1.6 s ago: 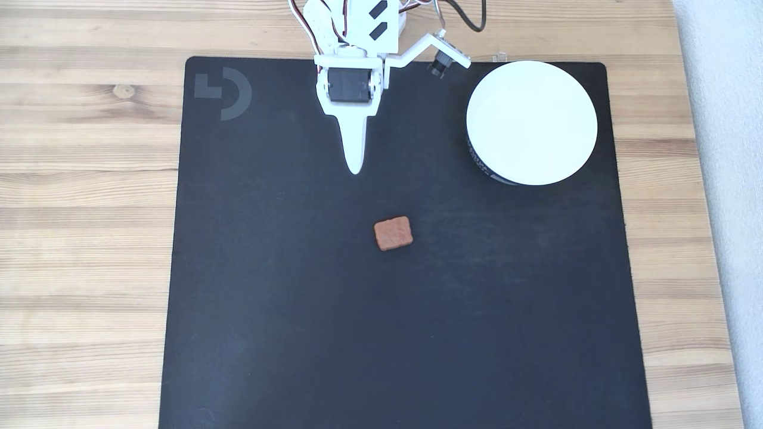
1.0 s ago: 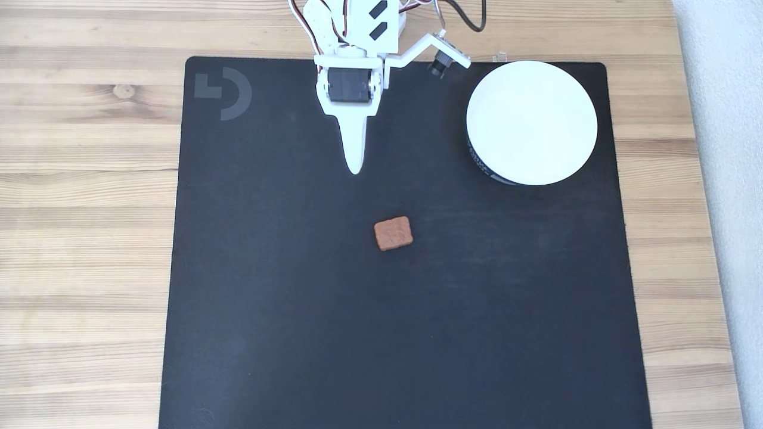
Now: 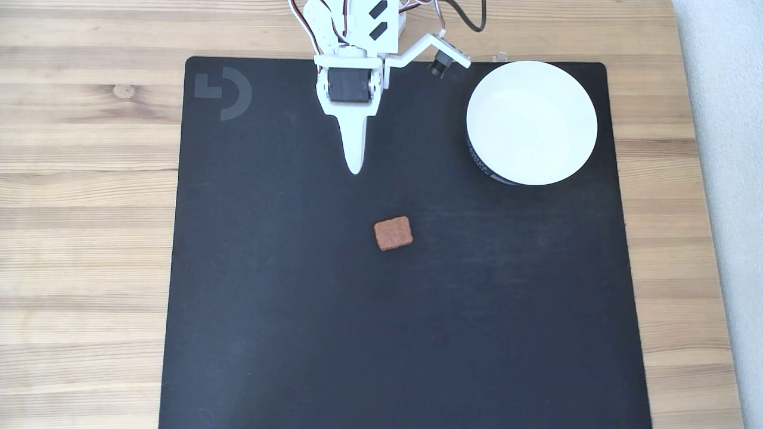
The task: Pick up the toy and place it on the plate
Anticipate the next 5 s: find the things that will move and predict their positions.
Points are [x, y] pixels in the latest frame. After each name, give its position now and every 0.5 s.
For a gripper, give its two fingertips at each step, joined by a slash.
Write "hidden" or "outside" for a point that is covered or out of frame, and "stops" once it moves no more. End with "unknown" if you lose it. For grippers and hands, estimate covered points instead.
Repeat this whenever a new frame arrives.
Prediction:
gripper: [357, 174]/[357, 174] [357, 174]/[357, 174] [357, 174]/[357, 174] [357, 174]/[357, 174] [357, 174]/[357, 174] [356, 173]/[355, 173] [359, 161]/[359, 161] [390, 204]/[390, 204] [403, 237]/[403, 238] stops

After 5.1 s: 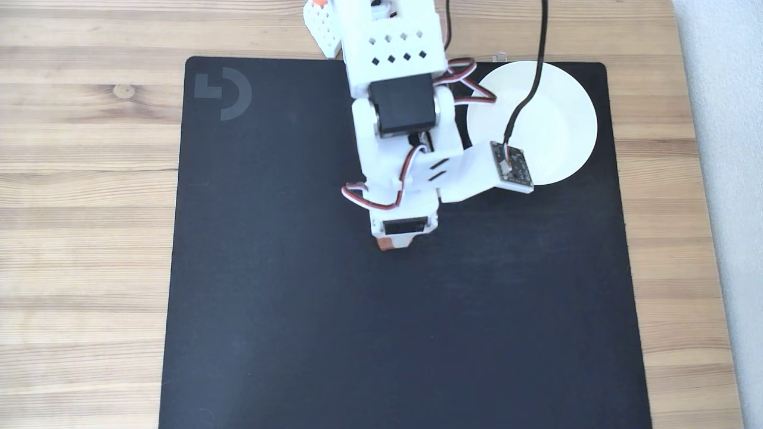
brown toy block: [393, 234] [393, 234] [393, 234] [393, 234] [393, 234] [393, 234] hidden hidden hidden [517, 191] [524, 181]
gripper: [401, 228]/[401, 237] [398, 216]/[401, 269] [394, 204]/[396, 255] [393, 203]/[397, 253] [392, 203]/[401, 253] [389, 202]/[397, 250] [387, 202]/[394, 247] [386, 214]/[387, 224] [403, 243]/[402, 254] [528, 187]/[524, 196] [530, 117]/[526, 125]

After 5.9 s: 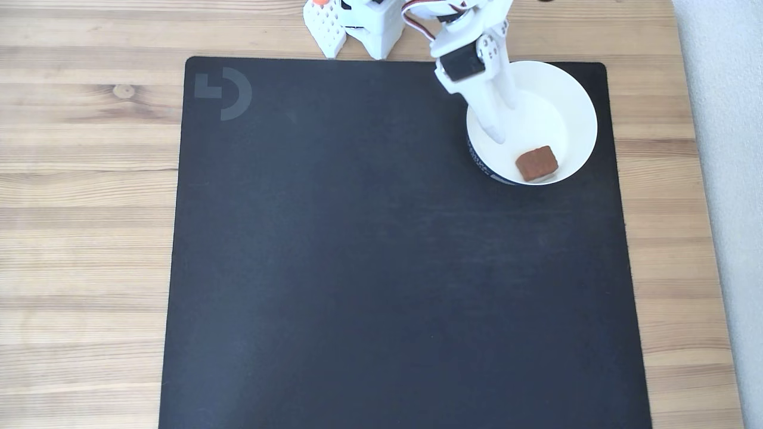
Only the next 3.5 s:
gripper: [521, 112]/[511, 132] [462, 170]/[462, 170] [358, 196]/[358, 196] [347, 182]/[347, 182] [349, 174]/[349, 174] stops

